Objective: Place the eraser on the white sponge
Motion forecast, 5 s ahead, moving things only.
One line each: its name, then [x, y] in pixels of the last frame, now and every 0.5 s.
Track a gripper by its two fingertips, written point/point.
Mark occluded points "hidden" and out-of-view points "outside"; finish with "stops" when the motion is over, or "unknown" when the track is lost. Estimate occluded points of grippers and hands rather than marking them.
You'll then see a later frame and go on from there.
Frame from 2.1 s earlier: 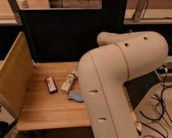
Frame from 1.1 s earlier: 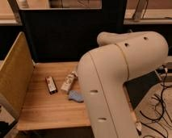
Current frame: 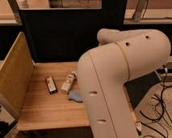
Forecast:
robot's right gripper: [91, 69]/[104, 63] [83, 66]/[95, 59] [68, 75]/[77, 65] [60, 78]/[69, 68] [64, 74]/[76, 66] [72, 71]/[86, 65] [66, 72]/[80, 64] [57, 76]/[70, 66] [49, 83]/[61, 73] [44, 88]/[55, 78] [43, 92]/[53, 81]

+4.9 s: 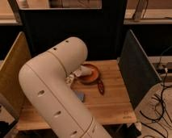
robot's right gripper: [43, 92]/[54, 81] [43, 90]/[53, 79] [47, 87]/[58, 76] [50, 88]/[58, 80] [53, 84]/[55, 82] [59, 72]/[59, 71] [62, 60]/[63, 60] [67, 61]/[68, 60] [71, 65]/[72, 64] [77, 73]/[78, 72] [81, 85]/[82, 85]

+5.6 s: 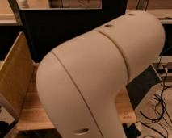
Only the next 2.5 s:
robot's right gripper: [81, 86]/[82, 86] [77, 92]/[77, 92] [75, 96]/[76, 96] [71, 98]/[77, 94] [71, 96]/[83, 89] [70, 96]/[83, 90]

